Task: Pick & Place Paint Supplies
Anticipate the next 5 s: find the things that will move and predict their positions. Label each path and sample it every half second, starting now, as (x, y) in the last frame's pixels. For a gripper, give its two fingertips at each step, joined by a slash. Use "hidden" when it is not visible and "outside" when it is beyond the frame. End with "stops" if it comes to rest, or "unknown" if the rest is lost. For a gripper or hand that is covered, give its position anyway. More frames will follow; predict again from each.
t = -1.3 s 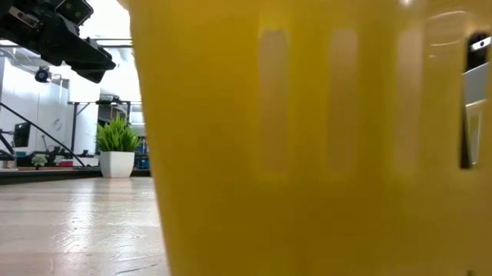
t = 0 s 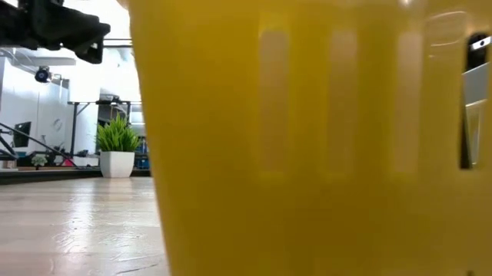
robot's left gripper: (111, 29)/(102, 22) (106, 27)/(96, 20) (115, 58)/(106, 53) stops

